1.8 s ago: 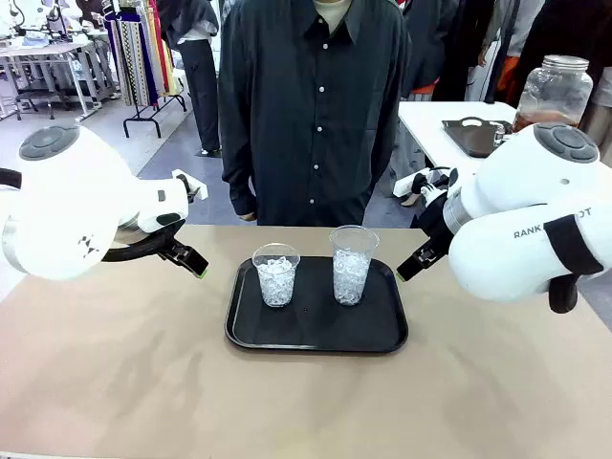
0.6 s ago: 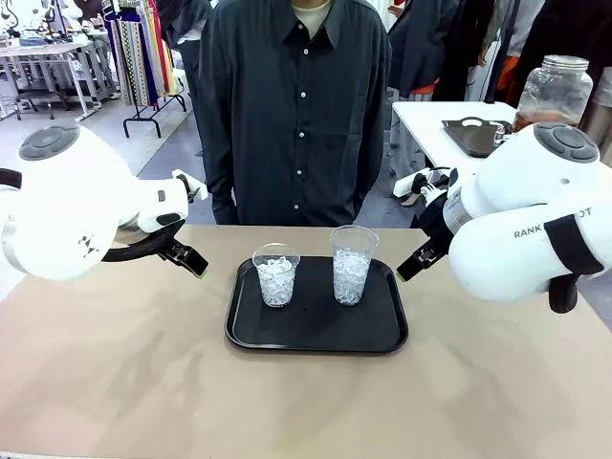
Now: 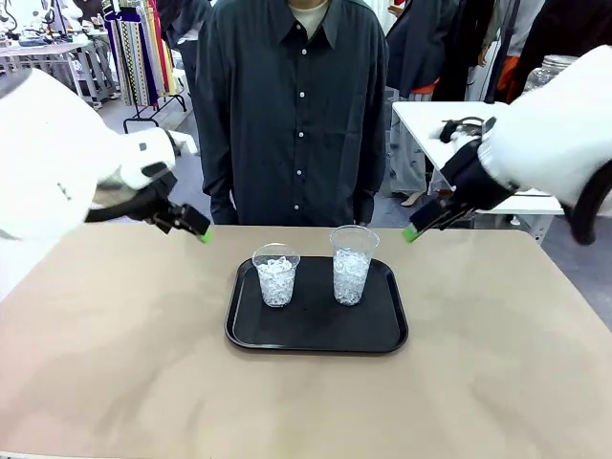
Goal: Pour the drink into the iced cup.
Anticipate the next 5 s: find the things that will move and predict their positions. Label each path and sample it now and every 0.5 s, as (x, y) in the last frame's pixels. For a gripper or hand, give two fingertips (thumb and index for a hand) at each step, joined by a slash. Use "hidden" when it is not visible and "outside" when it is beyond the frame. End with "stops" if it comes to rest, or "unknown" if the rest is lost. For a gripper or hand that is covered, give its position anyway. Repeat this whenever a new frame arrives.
hand on the left: outside outside outside outside (249, 227)/(245, 233) (258, 226)/(254, 233) (266, 225)/(262, 233) (272, 225)/(267, 233) (273, 224)/(268, 233) (271, 224)/(266, 232) (267, 224)/(262, 232)
hand on the right: (360, 226)/(362, 232) outside outside outside outside outside outside (382, 187)/(395, 196) (339, 181)/(332, 196) (303, 212)/(284, 234) (302, 221)/(282, 245)
robot's left gripper: (206, 239)/(171, 228) (193, 206)/(162, 218) (190, 211)/(162, 227) (183, 201)/(159, 224) (150, 184)/(144, 220) (163, 181)/(162, 222) (159, 163)/(161, 207) stops
robot's right gripper: (436, 228)/(404, 237) (443, 226)/(421, 214) (443, 232)/(426, 216) (444, 236)/(427, 213) (454, 223)/(450, 181) (445, 210)/(448, 163) (443, 203)/(447, 156) stops

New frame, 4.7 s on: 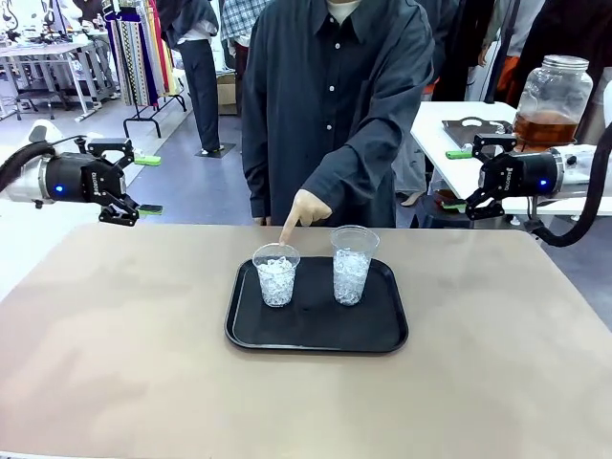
hand on the left: (270, 224)/(265, 232) (264, 224)/(260, 232) (259, 224)/(254, 232) (255, 225)/(251, 232) (254, 226)/(249, 233) (251, 226)/(247, 233) (251, 226)/(247, 233) (251, 227)/(247, 233) (251, 227)/(247, 234) (251, 228)/(247, 234) outside
hand on the right: (301, 221)/(281, 245) (302, 220)/(283, 245) (303, 220)/(285, 245) (303, 222)/(286, 247) (305, 222)/(288, 246) (304, 222)/(287, 246) (302, 221)/(285, 245) (301, 221)/(284, 245) (300, 221)/(284, 245) (304, 216)/(288, 240) (325, 191)/(313, 216)
robot's left gripper: (159, 164)/(161, 208) (159, 164)/(162, 206) (157, 182)/(168, 204) (158, 186)/(168, 206) (169, 212)/(180, 213) (183, 235)/(191, 220) (187, 238)/(193, 221) (188, 239)/(195, 221) (210, 255)/(218, 232) (228, 267)/(236, 243) (239, 279)/(248, 254)

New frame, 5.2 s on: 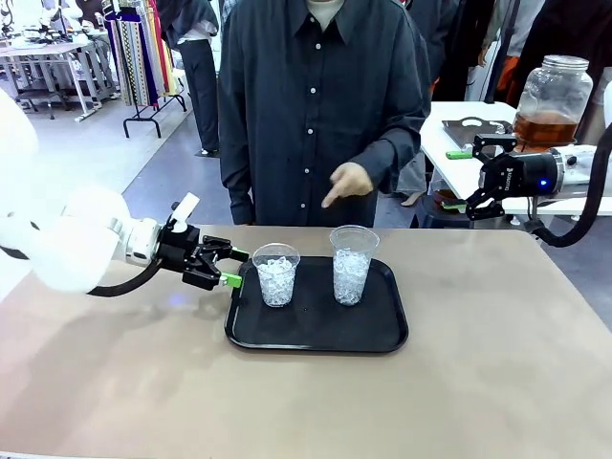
short clear plastic cup with ice: (276, 275) (276, 275) (276, 275) (277, 275) (280, 275) (281, 275) (283, 275) (285, 275) (286, 274) (286, 273) (283, 235)
hand on the right: (333, 182)/(323, 207) (360, 212)/(359, 224) outside outside outside outside (374, 226)/(378, 232) stops
robot's left gripper: (240, 283)/(249, 258) (251, 289)/(258, 265) (258, 287)/(264, 263) (265, 287)/(270, 263) (270, 287)/(274, 263) (276, 291)/(281, 266) (281, 288)/(284, 264) (284, 291)/(286, 266) (288, 291)/(289, 269) (287, 282)/(289, 259) (285, 256)/(286, 232)

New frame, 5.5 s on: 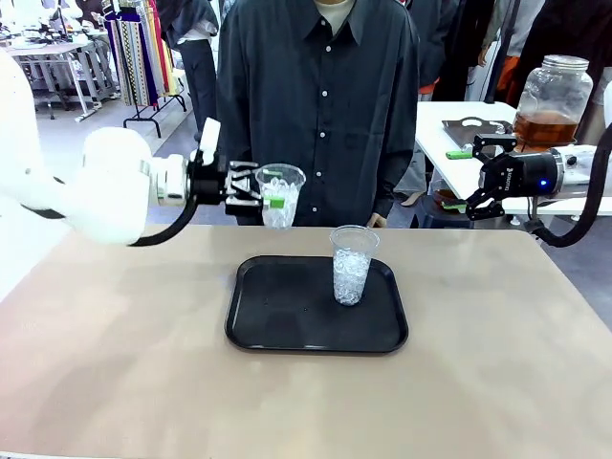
short clear plastic cup with ice: (280, 196) (281, 158) (281, 151) stops
hand on the right: (369, 225)/(381, 229) (366, 224)/(379, 230) (357, 202)/(371, 210) (327, 155)/(339, 165) (290, 130)/(303, 138) (273, 124)/(288, 133) (272, 124)/(285, 133) (270, 121)/(283, 130) (270, 120)/(282, 129) (271, 121)/(282, 130) (275, 123)/(286, 131)
robot's left gripper: (284, 200)/(282, 177) (287, 155)/(283, 136) (286, 151)/(282, 136) (287, 152)/(282, 136) (287, 152)/(282, 136) (287, 152)/(282, 136) (287, 151)/(282, 136) (287, 151)/(282, 135) (287, 151)/(282, 135) (268, 158)/(265, 142) (214, 192)/(219, 177)

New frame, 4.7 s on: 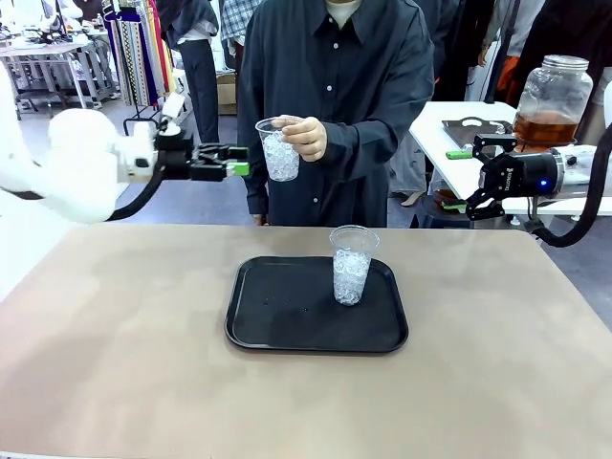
short clear plastic cup with ice: (280, 148) (284, 149) (291, 145) (317, 143) (379, 147) (422, 146) (458, 154) (481, 159) stops
hand on the left: (265, 223)/(261, 229) (264, 224)/(259, 232) (262, 225)/(258, 232) (273, 224)/(268, 232) (341, 199)/(339, 210) (437, 140)/(439, 151) (487, 125)/(489, 134) (511, 120)/(514, 126) (511, 115)/(516, 123) stops
hand on the right: (273, 122)/(282, 131) (277, 123)/(288, 130) (284, 120)/(296, 126) (308, 118)/(324, 124) (364, 127)/(391, 131) (410, 129)/(438, 134) (448, 139)/(471, 143) (471, 145)/(493, 148) stops
robot's left gripper: (248, 171)/(248, 155) (199, 208)/(204, 191) (194, 224)/(199, 206) stops

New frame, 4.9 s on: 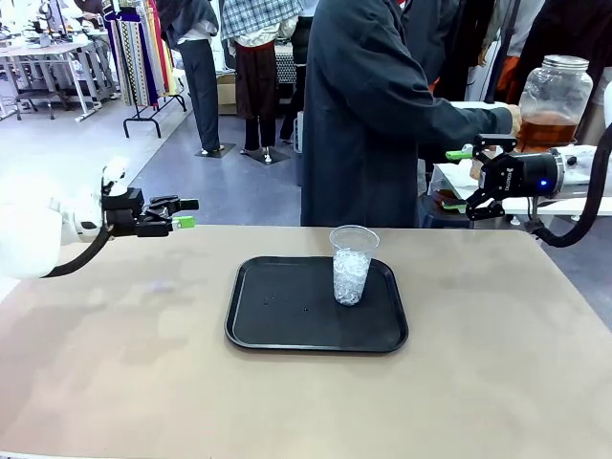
short clear plastic cup with ice: (484, 158) (483, 158) (483, 158) (483, 158) (483, 158) (475, 157) (462, 125) (473, 106) (481, 117) (482, 122) (482, 122)
hand on the left: (514, 115)/(518, 125) (514, 115)/(518, 125) (511, 117)/(515, 127) (508, 119)/(512, 128) (505, 121)/(509, 129) (501, 122)/(505, 130) (462, 149)/(463, 158) (440, 168)/(439, 177) (427, 177)/(425, 188) (422, 181)/(418, 193) outside
hand on the right: (475, 145)/(497, 148) (474, 145)/(496, 148) (474, 145)/(496, 148) (474, 145)/(496, 148) (473, 145)/(495, 148) (466, 143)/(488, 146) (462, 115)/(473, 112) (475, 101)/(480, 93) (482, 112)/(488, 106) (478, 118)/(484, 111) outside

